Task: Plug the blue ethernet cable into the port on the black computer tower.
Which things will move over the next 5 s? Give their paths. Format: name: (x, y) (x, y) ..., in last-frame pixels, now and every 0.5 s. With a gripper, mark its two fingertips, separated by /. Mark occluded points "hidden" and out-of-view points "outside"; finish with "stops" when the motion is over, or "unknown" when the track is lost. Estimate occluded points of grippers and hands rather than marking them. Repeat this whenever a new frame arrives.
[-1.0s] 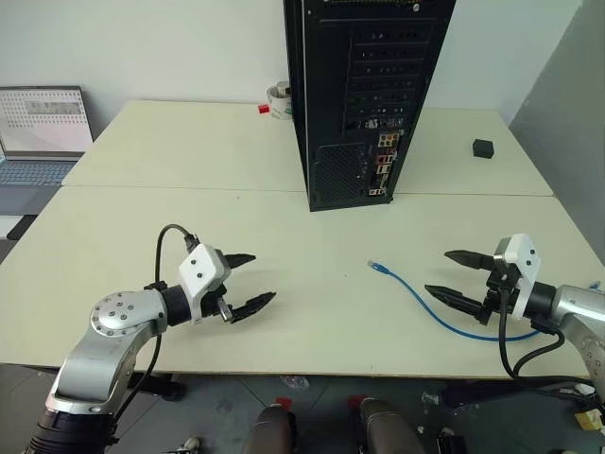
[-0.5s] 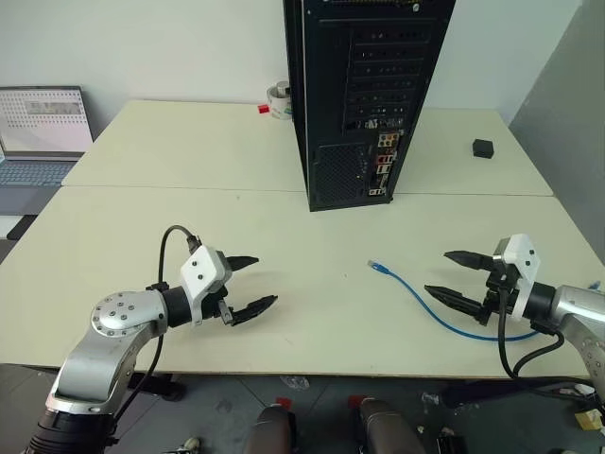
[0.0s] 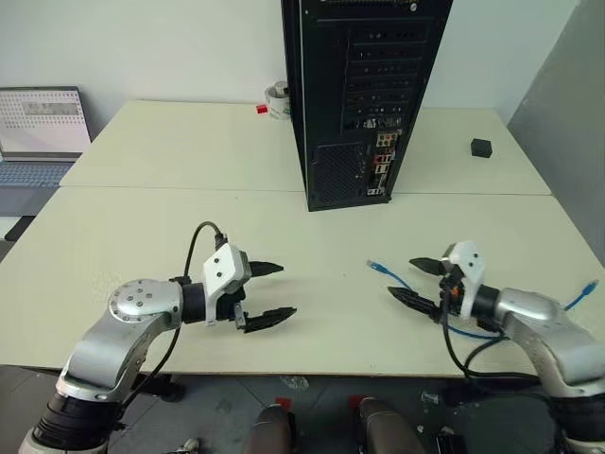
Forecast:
blue ethernet cable: (479, 313) (479, 313) (480, 309) (451, 305) (444, 304) (442, 304) (441, 302) (438, 292) (434, 289) (430, 290) (426, 290)
left gripper: (284, 269)/(297, 309) (291, 265)/(302, 308) (294, 267)/(306, 306) (318, 261)/(324, 300) (327, 276)/(327, 294) (327, 279)/(327, 286) (332, 267)/(332, 276) (329, 253)/(326, 263) (327, 246)/(325, 259) (325, 246)/(325, 263) (321, 241)/(323, 268)
right gripper: (409, 261)/(388, 288) (401, 265)/(388, 283) (387, 274)/(386, 278) (357, 280)/(356, 284) (348, 283)/(348, 288) (352, 277)/(351, 287) (363, 253)/(357, 285) (342, 253)/(334, 274) (337, 252)/(328, 269) (335, 253)/(329, 264) (334, 252)/(329, 258)

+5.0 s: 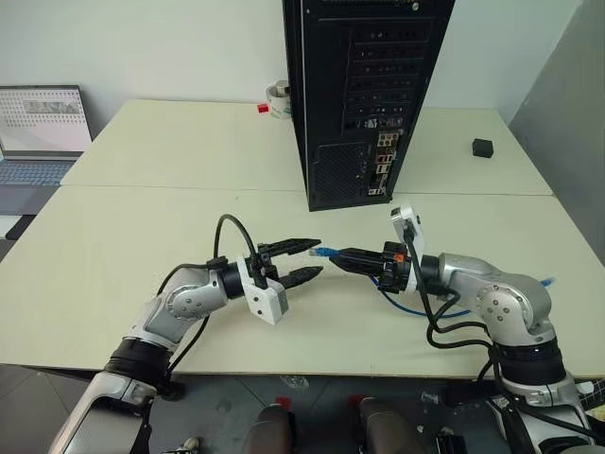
blue ethernet cable: (426, 290) (438, 270) (442, 265) (442, 263) (442, 262) (441, 260) (438, 259) (436, 258) stops
left gripper: (321, 241)/(323, 268) (290, 183)/(309, 207) (299, 181)/(316, 201) (301, 181)/(319, 202) (303, 181)/(323, 203) stops
right gripper: (334, 252)/(329, 258) (369, 189)/(367, 194) (377, 173)/(374, 177) (379, 170)/(376, 173) (380, 166)/(378, 170) (380, 164)/(377, 168) (378, 163)/(375, 167) (375, 163)/(372, 166) (372, 160)/(369, 164) stops

